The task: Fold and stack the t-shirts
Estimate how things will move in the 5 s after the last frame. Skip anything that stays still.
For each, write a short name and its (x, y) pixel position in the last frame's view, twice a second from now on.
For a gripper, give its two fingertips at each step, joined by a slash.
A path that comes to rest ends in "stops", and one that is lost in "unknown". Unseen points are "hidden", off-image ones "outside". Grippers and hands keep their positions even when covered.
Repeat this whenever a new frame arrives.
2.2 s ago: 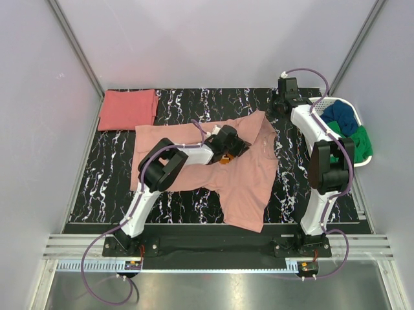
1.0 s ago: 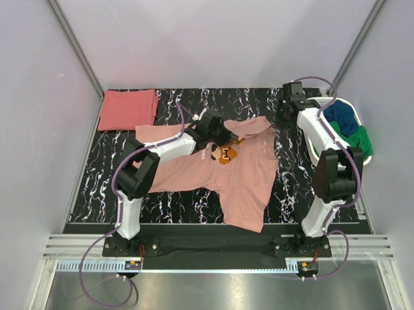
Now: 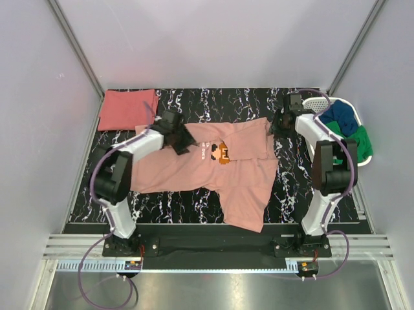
robot's left gripper: (189, 151)/(197, 145) (150, 156)/(156, 149) (140, 153)/(146, 146) (137, 152)/(145, 145) (139, 152)/(144, 148) (140, 151)/(140, 151) (135, 147)/(138, 146) (135, 152)/(138, 150) (137, 151)/(138, 150) (137, 145)/(137, 145) (135, 145)/(135, 145)
robot's right gripper: (269, 135)/(274, 137) (273, 133)/(273, 133) (273, 130)/(275, 130) (269, 136)/(274, 138) (267, 150)/(271, 153) (269, 150)/(269, 150) (269, 150)/(269, 150) (269, 150)/(269, 150) (269, 150)/(269, 150) (269, 149)/(269, 149) (271, 146)/(271, 146)

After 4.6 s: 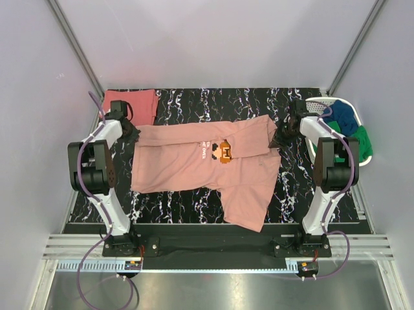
robot's left gripper: (136, 141)/(136, 141) (134, 145)/(134, 145) (133, 145)/(133, 145) (133, 146)/(133, 146) (139, 141)/(144, 138) (218, 150)/(225, 149) (233, 157)/(240, 154) (233, 156)/(240, 153) (234, 157)/(239, 154) (237, 155)/(238, 155) (235, 158)/(235, 158)
robot's right gripper: (270, 147)/(270, 147) (272, 145)/(272, 145) (273, 147)/(273, 147) (272, 158)/(272, 158) (271, 156)/(271, 156) (270, 159)/(270, 159) (268, 158)/(268, 158) (268, 157)/(268, 157) stops

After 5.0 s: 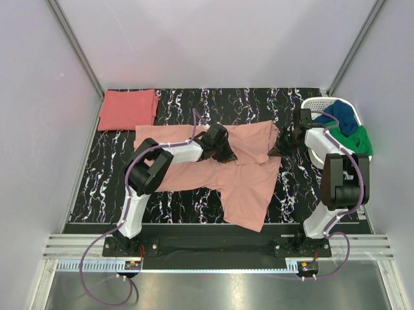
robot's left gripper: (236, 158)/(236, 158) (233, 159)/(233, 159) (230, 161)/(230, 161) (221, 164)/(227, 162) (168, 138)/(174, 133) (154, 144)/(160, 140) (144, 138)/(152, 132) (143, 178)/(152, 172) (136, 181)/(143, 175) (134, 182)/(134, 182) (129, 186)/(133, 183)
robot's right gripper: (269, 154)/(269, 154) (272, 158)/(272, 158) (271, 164)/(271, 164) (270, 168)/(271, 168) (267, 138)/(267, 138) (272, 134)/(272, 134) (268, 126)/(273, 128) (257, 178)/(263, 181) (260, 177)/(262, 178) (271, 178)/(273, 179) (271, 176)/(277, 179)

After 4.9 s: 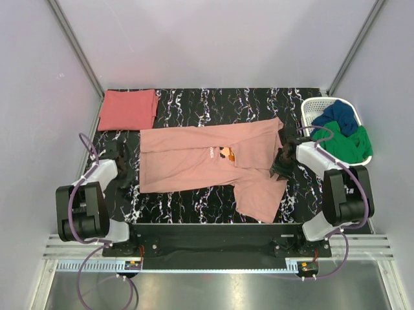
robot's left gripper: (130, 185)/(131, 183) (139, 165)/(146, 158) (139, 158)/(146, 151) (136, 145)/(146, 137) (141, 153)/(151, 145) (143, 154)/(153, 146) (130, 161)/(139, 152) (115, 167)/(123, 157) (128, 181)/(134, 173) (142, 190)/(149, 183) (142, 191)/(148, 183)
robot's right gripper: (272, 177)/(277, 179) (260, 183)/(266, 185) (265, 199)/(271, 203) (271, 206)/(277, 212) (270, 215)/(275, 222) (273, 218)/(273, 218) (273, 197)/(273, 197) (279, 180)/(279, 180) (279, 170)/(279, 170) stops

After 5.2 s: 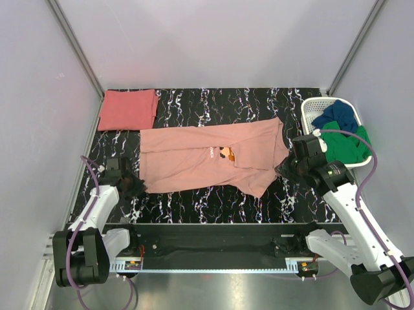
pink printed t-shirt: (217, 156) (217, 156) (217, 154) (215, 152) (213, 149) stops
robot's left gripper: (145, 188)/(145, 188) (140, 187)/(140, 187) (141, 184)/(141, 184) (138, 165)/(138, 165) (136, 160)/(136, 160) (139, 156)/(139, 156) (131, 156)/(140, 149) (137, 172)/(144, 166) (140, 170)/(140, 170) (134, 169)/(134, 169) (129, 168)/(138, 163)
robot's right gripper: (277, 169)/(277, 169) (292, 173)/(292, 173) (288, 174)/(288, 174) (285, 156)/(285, 156) (289, 142)/(289, 142) (282, 133)/(282, 133) (277, 128)/(277, 128) (273, 132)/(273, 132) (273, 128)/(273, 128) (274, 126)/(274, 126) (268, 129)/(268, 129)

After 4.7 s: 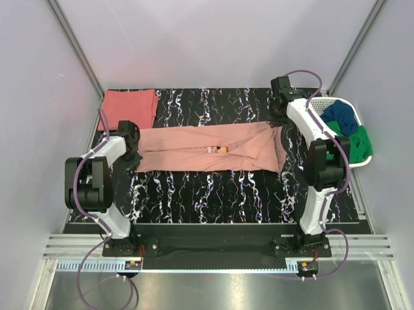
robot's left gripper: (134, 169)/(134, 169) (128, 160)/(138, 154) (139, 151)/(148, 144) (143, 153)/(152, 146) (143, 152)/(152, 145) (145, 155)/(153, 149) (147, 154)/(149, 152) (145, 154)/(145, 154) (140, 158)/(140, 158) (135, 158)/(141, 155) (131, 175)/(139, 168)
robot's right gripper: (272, 126)/(272, 126) (265, 126)/(274, 129) (261, 152)/(268, 158) (254, 154)/(260, 162) (253, 151)/(257, 159) (252, 149)/(255, 155) (251, 150)/(255, 156) (257, 146)/(257, 146) (248, 126)/(248, 126) (239, 128)/(242, 129) (269, 143)/(279, 148)

